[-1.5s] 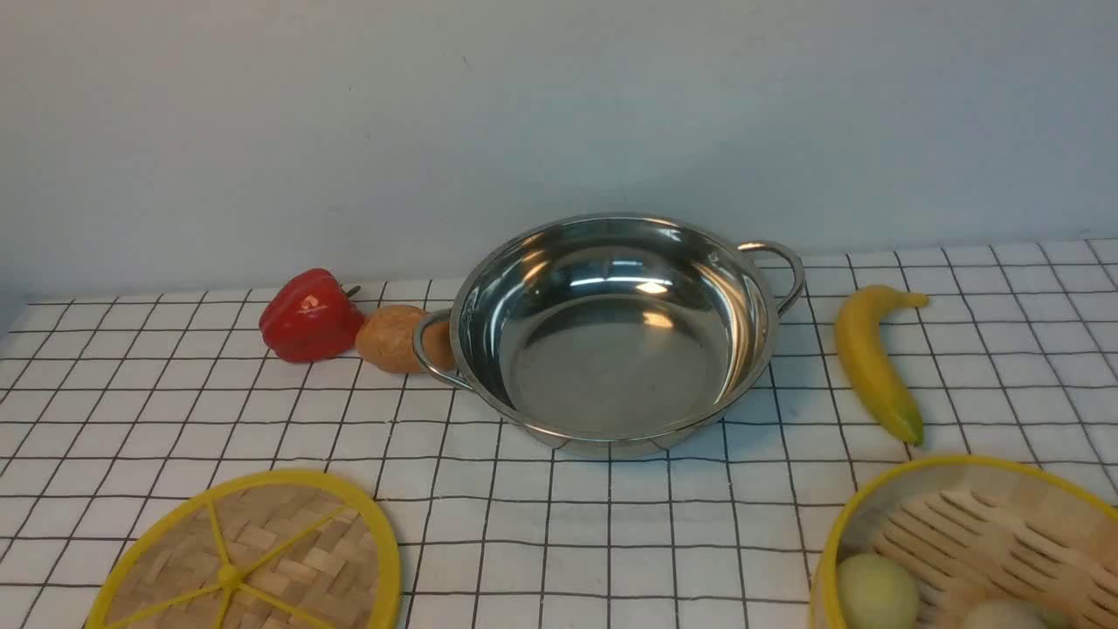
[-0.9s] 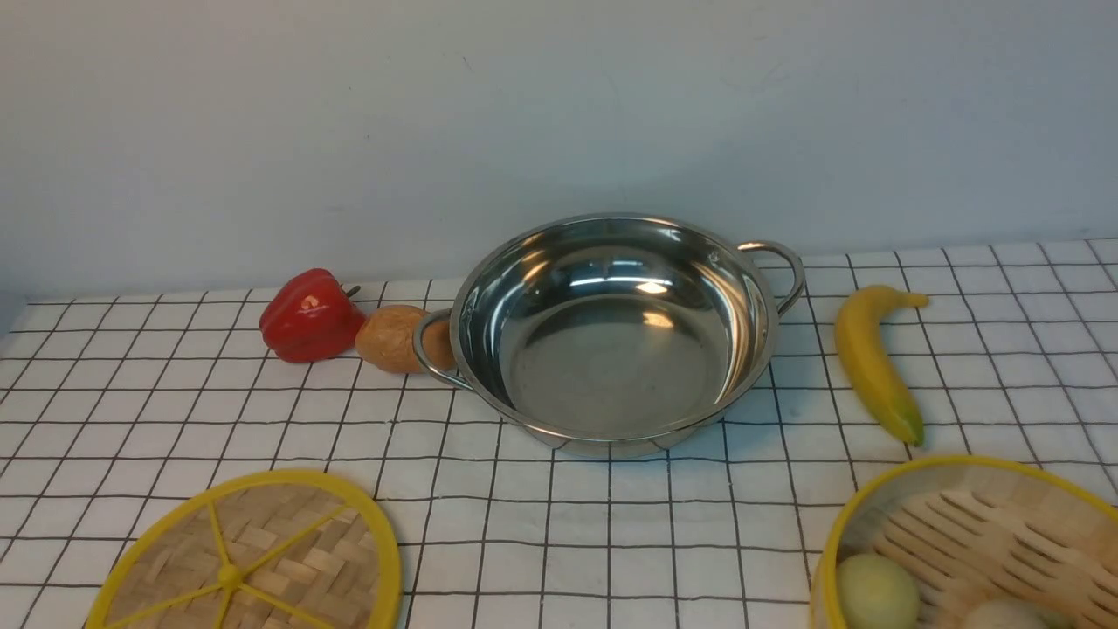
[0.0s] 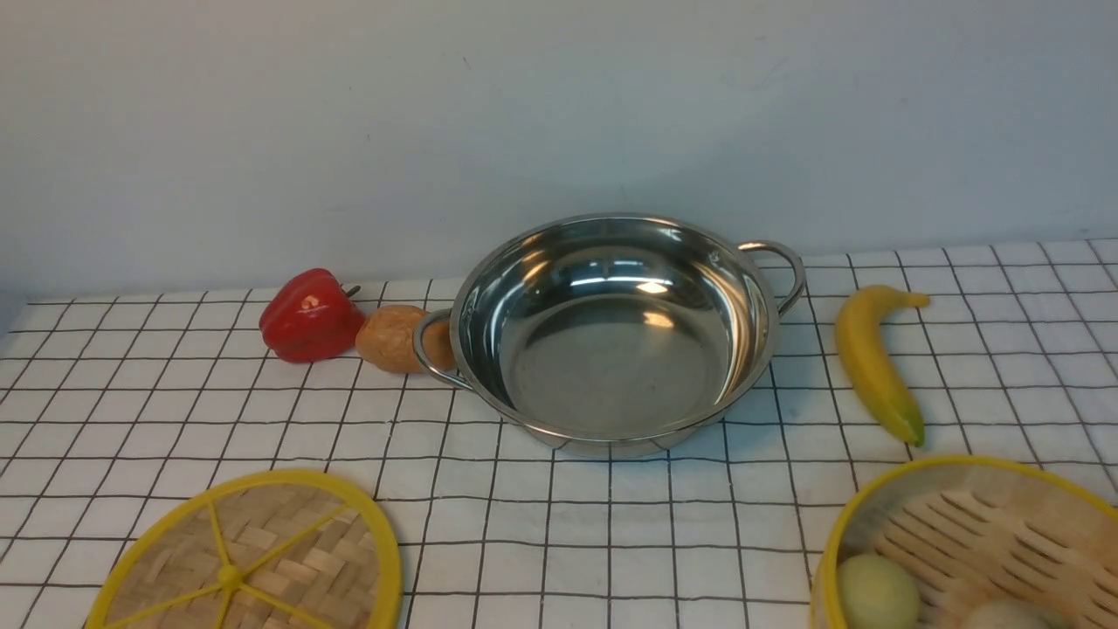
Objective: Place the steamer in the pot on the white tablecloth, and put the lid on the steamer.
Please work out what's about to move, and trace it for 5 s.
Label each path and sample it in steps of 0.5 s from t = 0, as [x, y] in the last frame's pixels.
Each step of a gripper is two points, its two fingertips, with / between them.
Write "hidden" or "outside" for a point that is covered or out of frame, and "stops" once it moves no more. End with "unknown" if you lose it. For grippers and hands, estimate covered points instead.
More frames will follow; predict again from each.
yellow-rimmed bamboo steamer: [992, 591] [992, 591] [992, 591] [992, 591] [992, 591] [992, 591] [992, 591] [981, 550] [953, 447] [783, 308] [617, 263]
robot's left gripper: outside outside outside outside [41, 531]/[86, 525] [39, 565]/[90, 569] [39, 559]/[89, 563] [39, 560]/[90, 565] [40, 564]/[91, 569] [45, 576]/[95, 581] [79, 605]/[127, 610]
robot's right gripper: outside outside outside outside outside outside outside outside outside [937, 262]/[946, 260] [718, 220]/[725, 218]

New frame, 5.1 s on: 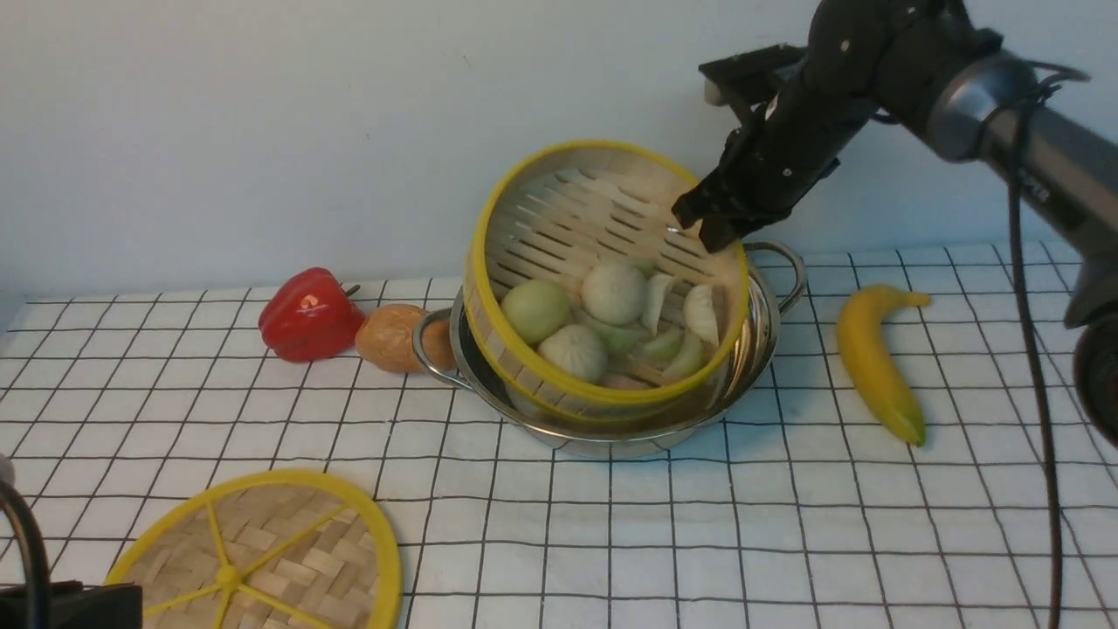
yellow-rimmed bamboo steamer: [608, 283] [612, 303] [617, 323] stops
robot's left gripper: [79, 609]/[127, 614] [79, 610]/[127, 614] [80, 609]/[128, 614] [80, 606]/[128, 612] [77, 593]/[125, 600] [77, 588]/[125, 595] [76, 585]/[124, 592] [76, 585]/[124, 592] [76, 585]/[124, 592] [76, 585]/[124, 593] [63, 447]/[111, 448]
robot's right gripper: [709, 240]/[716, 238] [727, 265]/[734, 262] [697, 283]/[725, 266] [688, 120]/[723, 105] outside outside outside outside outside outside outside

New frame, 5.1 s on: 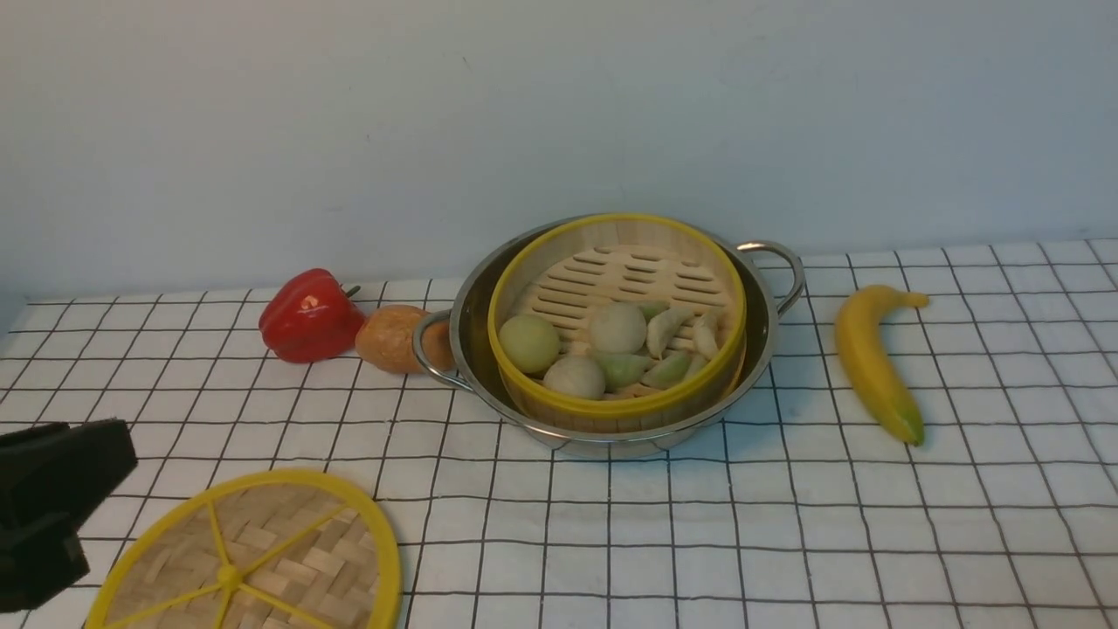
yellow-rimmed woven lid: [239, 587] [239, 587] [239, 587] [239, 587] [245, 584] [240, 444] [483, 282] [592, 289] [606, 278] [597, 268] [605, 288]
robot's left gripper: [76, 447]/[123, 447] outside [171, 585]/[234, 598] [210, 575]/[261, 582] [233, 578]/[248, 579] [196, 407]/[212, 410] [453, 216]/[464, 224] [586, 252]/[594, 261] [594, 242]/[602, 251] [581, 227]/[590, 237] [582, 268]/[590, 277]

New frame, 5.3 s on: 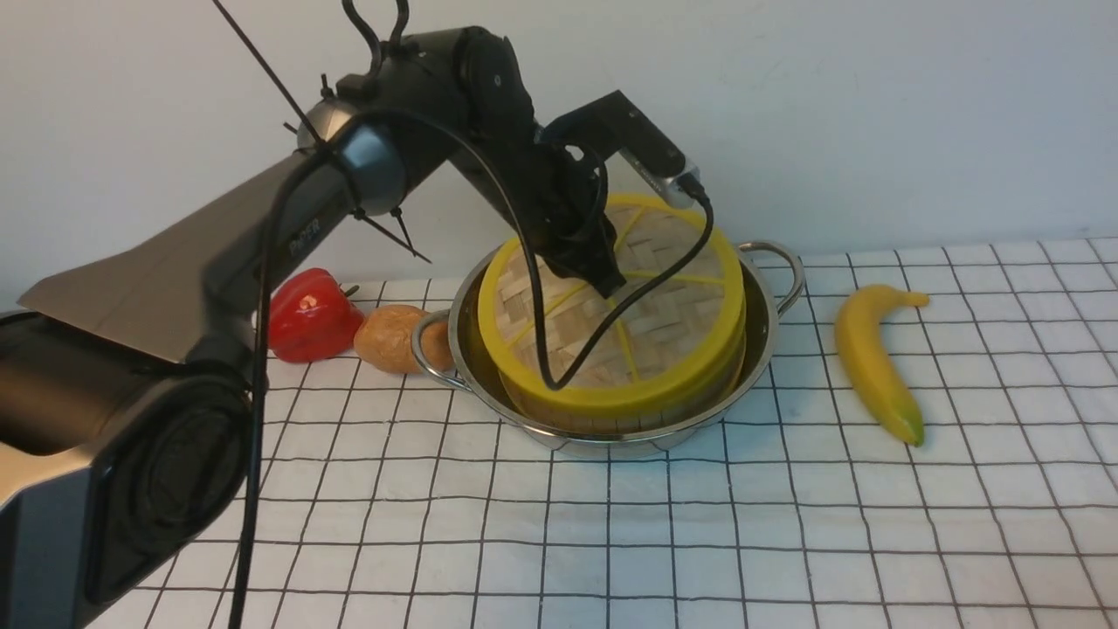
robot's left gripper: [598, 264]/[606, 274] [608, 263]/[615, 273] [616, 256]/[628, 274] [564, 215]/[609, 267] outside [309, 60]/[341, 68] outside/[27, 406] outside/[55, 615] outside outside outside

